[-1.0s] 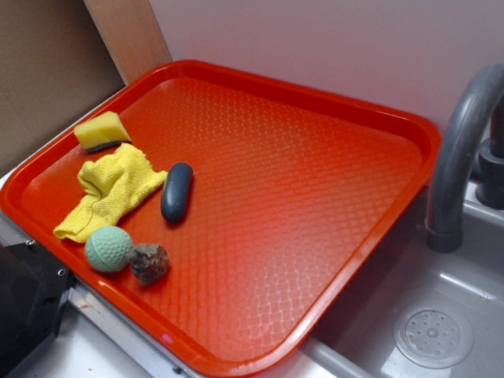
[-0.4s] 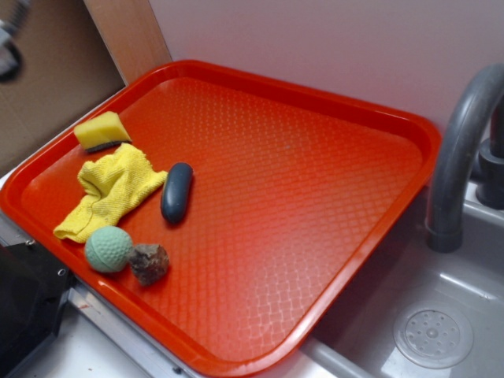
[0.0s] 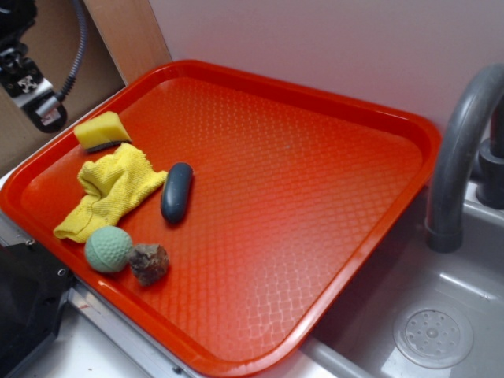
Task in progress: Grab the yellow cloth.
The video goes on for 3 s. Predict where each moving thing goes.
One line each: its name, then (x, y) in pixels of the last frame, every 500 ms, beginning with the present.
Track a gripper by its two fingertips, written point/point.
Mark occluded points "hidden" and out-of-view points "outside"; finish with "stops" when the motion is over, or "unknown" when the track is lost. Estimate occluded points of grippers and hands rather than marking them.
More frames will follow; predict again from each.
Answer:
yellow cloth: (110, 191) (110, 191) (110, 191) (112, 193) (108, 191) (69, 152) (31, 113)
robot's right gripper: (33, 86)/(60, 112) (35, 87)/(62, 112) (94, 146)/(121, 165) (123, 160)/(146, 181) (121, 162)/(131, 171) (113, 154)/(121, 161) (15, 80)/(28, 85)

